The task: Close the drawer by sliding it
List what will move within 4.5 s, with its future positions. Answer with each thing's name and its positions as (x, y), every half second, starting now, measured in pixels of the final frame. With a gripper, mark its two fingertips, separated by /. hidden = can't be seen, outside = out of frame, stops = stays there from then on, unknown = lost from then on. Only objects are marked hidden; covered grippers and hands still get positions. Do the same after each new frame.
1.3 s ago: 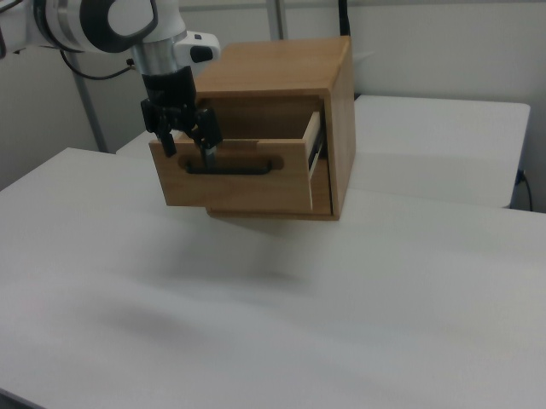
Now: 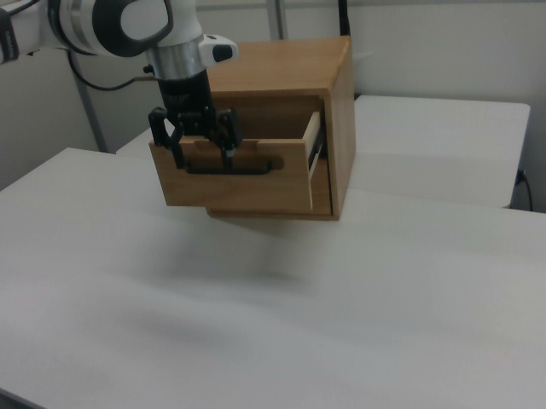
wooden drawer with black handle: (239, 160) (239, 160) (242, 155) (245, 149) (249, 143) (253, 136) (257, 130) stops
gripper: (228, 168)/(185, 167) (226, 190)/(213, 188) (237, 181)/(229, 180) (249, 174)/(241, 173) (261, 143)/(254, 142) (272, 130)/(267, 129) (273, 127)/(268, 126) (255, 139)/(249, 138) (216, 149)/(196, 143) (199, 158)/(168, 148)

